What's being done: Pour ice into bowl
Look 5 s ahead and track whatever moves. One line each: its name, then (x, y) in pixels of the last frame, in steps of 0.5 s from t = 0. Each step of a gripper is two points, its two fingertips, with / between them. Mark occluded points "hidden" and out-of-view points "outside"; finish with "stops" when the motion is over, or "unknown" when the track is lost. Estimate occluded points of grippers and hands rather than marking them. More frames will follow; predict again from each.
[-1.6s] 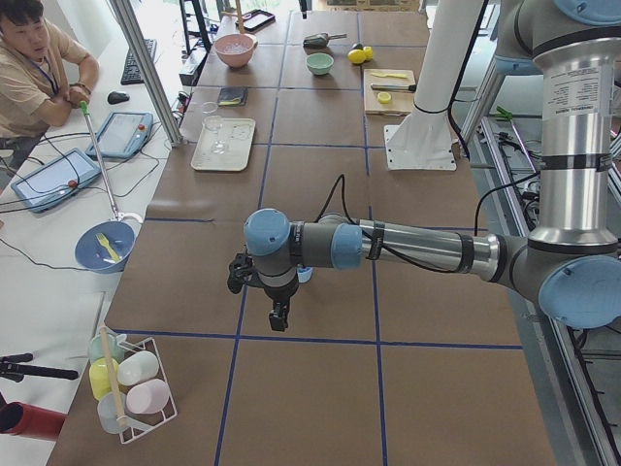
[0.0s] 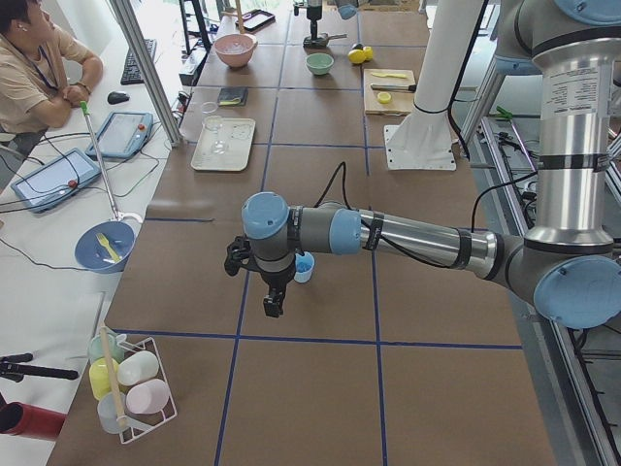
green bowl: (319, 64) (319, 64) (319, 64) (317, 65) (315, 85) (315, 113) (317, 136) (319, 156) stops
robot's left gripper: (279, 312)/(290, 280) (279, 311)/(290, 279) (279, 311)/(290, 279) (279, 310)/(290, 277) (275, 297)/(287, 265) (266, 288)/(282, 258) (256, 277)/(276, 250) (253, 273)/(273, 247) (257, 268)/(274, 241) (277, 269)/(288, 242) (301, 267)/(305, 241)
robot's right gripper: (316, 49)/(315, 43) (318, 59)/(319, 53) (322, 65)/(322, 59) (322, 64)/(322, 63) (316, 80)/(317, 80) (323, 120)/(324, 120) (323, 147)/(323, 147) (327, 155)/(327, 154) (322, 153)/(328, 149) (310, 121)/(319, 118) (307, 111)/(316, 108)

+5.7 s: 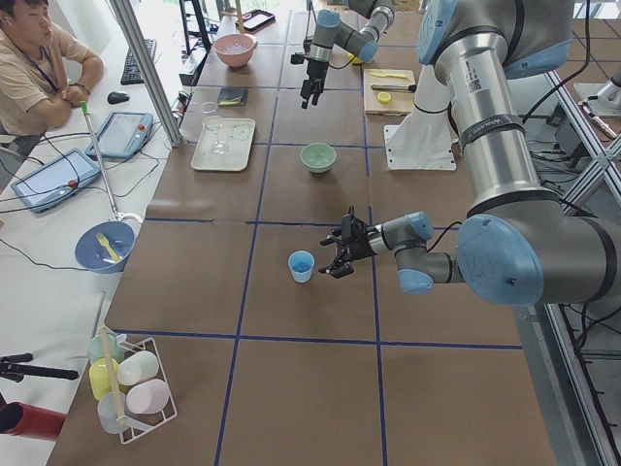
light blue cup: (302, 266) (302, 266) (302, 266) (302, 266) (302, 266) (302, 266) (302, 266) (300, 265) (296, 261) (301, 217) (307, 173)
robot's left gripper: (319, 270)/(320, 245) (319, 283)/(320, 257) (317, 281)/(318, 256) (314, 280)/(316, 257) (309, 283)/(310, 260) (301, 282)/(301, 259) (296, 282)/(297, 259) (294, 281)/(294, 260) (289, 274)/(289, 258) (282, 231)/(285, 217) (292, 178)/(298, 171)
robot's right gripper: (306, 110)/(315, 107) (295, 95)/(305, 93) (294, 89)/(304, 88) stops

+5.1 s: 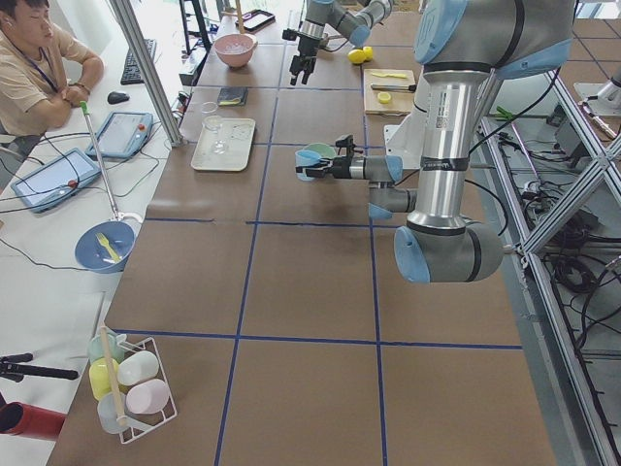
light blue cup: (308, 164) (310, 160) (313, 156) (314, 153) (314, 153) (314, 152) (313, 152) (313, 158) (312, 168) (308, 184) (303, 202)
robot's left gripper: (296, 171)/(303, 165) (304, 161)/(311, 162) (305, 147)/(311, 157) (306, 148)/(312, 162) (306, 146)/(312, 162) (305, 146)/(311, 162) (304, 145)/(310, 161) (304, 148)/(311, 163) (303, 172)/(313, 176) (307, 194)/(311, 187) (300, 215)/(300, 204)

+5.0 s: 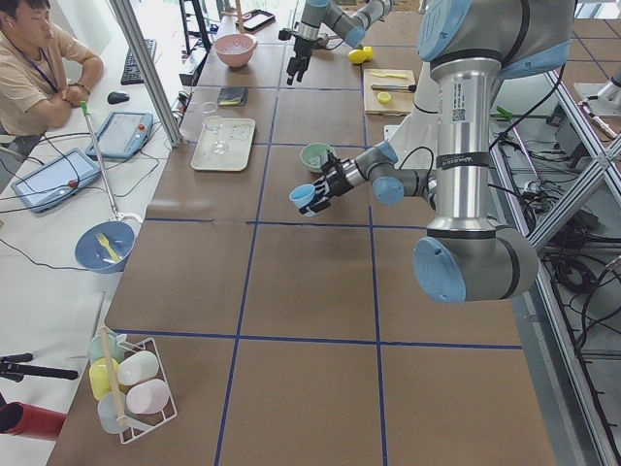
light blue cup: (304, 199) (300, 237) (298, 248) (297, 256) (295, 264) (295, 266) (297, 267) (299, 269) stops
robot's left gripper: (300, 212)/(301, 201) (296, 252)/(296, 237) (292, 278)/(291, 261) (290, 277)/(289, 260) (289, 280)/(289, 263) (289, 280)/(288, 263) (290, 282)/(289, 259) (297, 285)/(297, 262) (307, 280)/(311, 257) (324, 283)/(332, 262) (322, 295)/(335, 274)
robot's right gripper: (291, 87)/(300, 84) (292, 88)/(300, 85) (293, 88)/(301, 85) (294, 89)/(302, 86) (295, 90)/(303, 87) (295, 91)/(304, 87) (295, 91)/(304, 88) (296, 92)/(305, 88) (296, 92)/(305, 89) (301, 95)/(310, 92) (316, 110)/(324, 107)

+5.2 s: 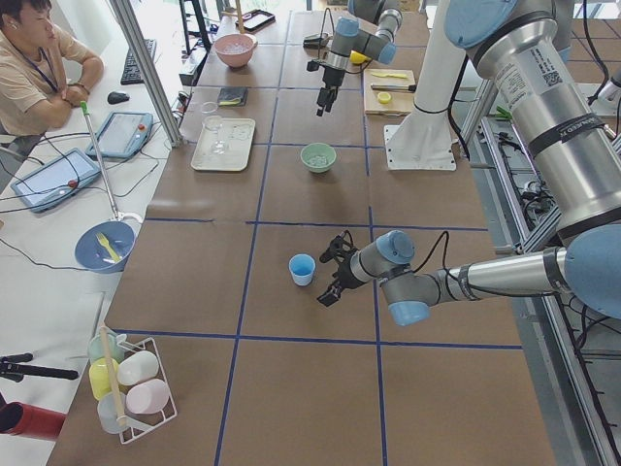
green bowl: (318, 157) (318, 157) (318, 157) (318, 157) (312, 145) (313, 113) (316, 91) (319, 80) (322, 69) stops
robot's left gripper: (319, 299)/(334, 278) (313, 297)/(327, 276) (310, 297)/(324, 275) (309, 299)/(323, 277) (309, 299)/(323, 278) (309, 299)/(323, 277) stops
robot's right gripper: (321, 119)/(328, 115) (323, 144)/(329, 134) (324, 153)/(329, 142) (325, 153)/(327, 149) (320, 144)/(320, 143) (319, 107)/(319, 107) (319, 79)/(319, 78) (323, 66)/(323, 66) (324, 64)/(324, 64) (324, 64)/(324, 64) (320, 61)/(321, 58)

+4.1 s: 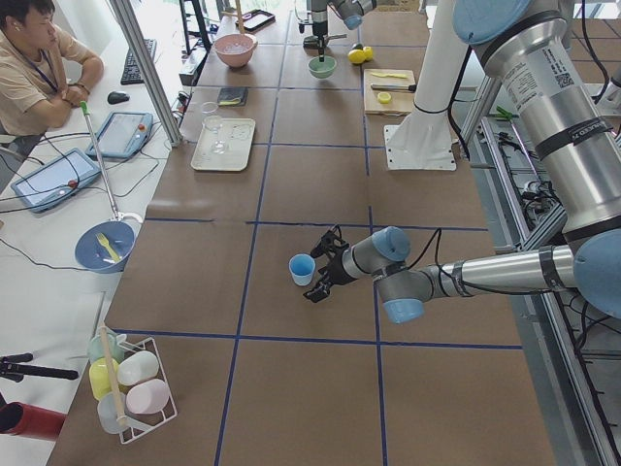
robot's left gripper: (306, 295)/(320, 274) (306, 295)/(320, 274) (306, 295)/(319, 274) (311, 292)/(327, 271) (287, 307)/(306, 282) (275, 302)/(286, 270) (300, 318)/(303, 284) (307, 330)/(314, 297) (312, 327)/(317, 293) (307, 326)/(312, 292) (303, 326)/(310, 292)
robot's right gripper: (324, 64)/(324, 64) (323, 64)/(323, 64) (318, 58)/(319, 54) (313, 37)/(313, 32) (314, 20)/(311, 12) stops

